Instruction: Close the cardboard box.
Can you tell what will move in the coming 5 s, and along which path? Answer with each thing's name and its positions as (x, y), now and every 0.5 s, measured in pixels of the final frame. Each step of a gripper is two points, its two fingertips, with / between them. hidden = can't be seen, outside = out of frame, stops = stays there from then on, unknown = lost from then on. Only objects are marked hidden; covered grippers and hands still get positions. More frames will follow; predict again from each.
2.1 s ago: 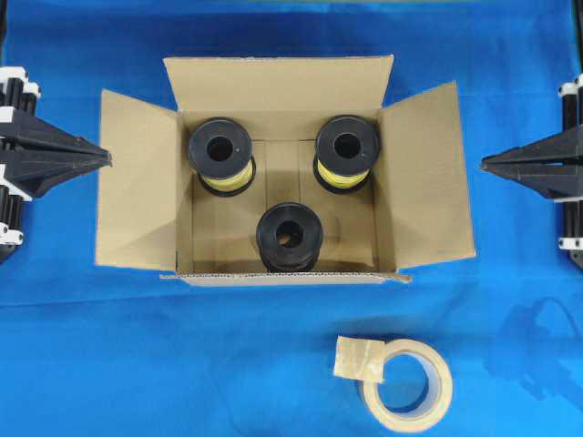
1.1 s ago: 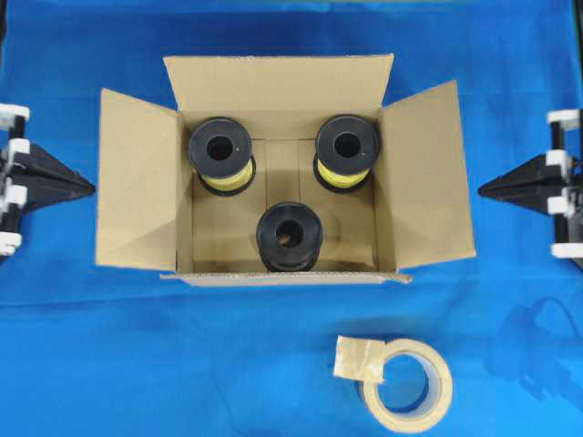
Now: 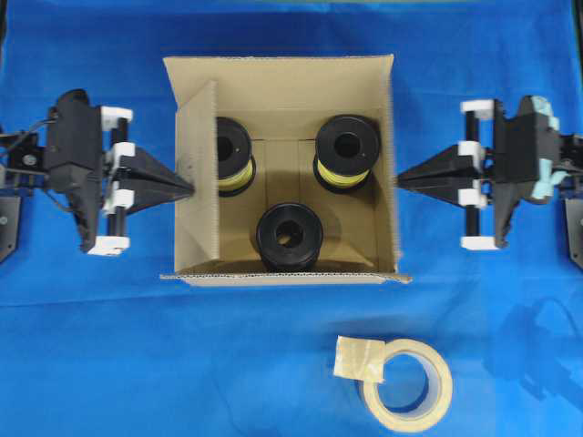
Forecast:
cardboard box: (285, 171) (285, 171) (285, 171) (284, 164) (284, 157) stops
robot's left gripper: (187, 190)/(187, 194) (235, 186)/(235, 190) (250, 194)/(250, 197) (290, 139)/(291, 143) (310, 98)/(311, 102) (311, 102)/(312, 106) (308, 104)/(309, 108) (304, 107)/(305, 111) stops
robot's right gripper: (400, 186)/(401, 178) (336, 185)/(337, 178) (327, 193)/(327, 186) (327, 193)/(327, 186) (327, 193)/(327, 186) (327, 193)/(327, 186) (352, 196)/(352, 188) (421, 342)/(417, 333) (394, 343)/(390, 335) (370, 243)/(369, 235) (362, 220)/(362, 213)

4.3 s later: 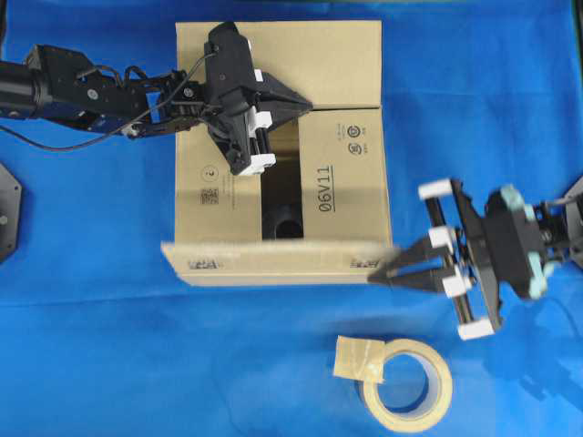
cardboard box: (283, 154) (283, 154) (283, 154) (283, 154) (283, 154) (283, 154) (283, 161) (283, 178) (284, 194) stops
robot's left gripper: (304, 107)/(305, 111) (304, 107)/(305, 111) (302, 109)/(303, 113) (294, 86)/(295, 90) outside outside (263, 8)/(264, 11) (260, 55)/(261, 59) (255, 138)/(256, 141) (242, 178)/(243, 181) (235, 182)/(236, 185)
robot's right gripper: (375, 284)/(373, 276) (365, 218)/(365, 211) (361, 220)/(362, 213) (361, 220)/(361, 213) (360, 219)/(360, 212) (360, 218)/(360, 211) (359, 216)/(359, 209) (359, 216)/(359, 209) (359, 216)/(359, 209) (358, 207)/(359, 200) (360, 187)/(361, 181)

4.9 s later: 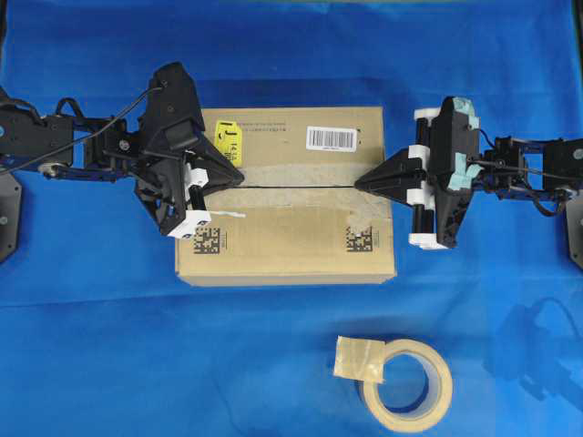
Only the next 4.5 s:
robot's left gripper: (234, 182)/(235, 185) (244, 182)/(245, 185) (217, 185)/(217, 188) (216, 190)/(216, 194) stops

